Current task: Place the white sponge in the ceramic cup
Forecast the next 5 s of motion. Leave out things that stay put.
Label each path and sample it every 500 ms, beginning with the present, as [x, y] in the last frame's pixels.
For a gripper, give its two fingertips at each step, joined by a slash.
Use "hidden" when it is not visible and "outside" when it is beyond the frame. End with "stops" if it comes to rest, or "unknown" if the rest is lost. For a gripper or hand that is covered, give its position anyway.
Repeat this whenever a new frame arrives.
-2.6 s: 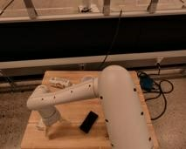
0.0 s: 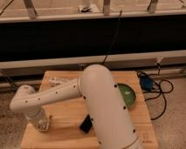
white sponge: [42, 124] [41, 125] [40, 126] [39, 126] [38, 127] [37, 128] [36, 128] [35, 128] [34, 129] [34, 129] [41, 122]
robot's right gripper: [44, 126]/[42, 127] [43, 126]/[41, 127] [42, 126]/[40, 127] [40, 127]/[39, 128] [41, 127]/[34, 131] [36, 130]/[33, 131] [34, 130]/[31, 132] [35, 130]/[32, 132] [36, 130]/[31, 133] [38, 128]/[28, 135] [41, 125]/[38, 127]

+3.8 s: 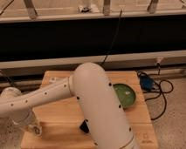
white sponge: [35, 129] [33, 129] [35, 128] [50, 115] [61, 101] [69, 90] [76, 84] [85, 82] [87, 77] [88, 78] [88, 80]
robot's right gripper: [37, 130]/[31, 134] [36, 130]/[30, 134] [39, 128]/[29, 134] [50, 116]/[48, 117] [62, 103]/[60, 103] [70, 91]/[69, 91] [77, 86]/[76, 86] [86, 83]/[85, 83] [92, 79]/[82, 79] [96, 78]/[77, 78] [97, 79]/[78, 80]

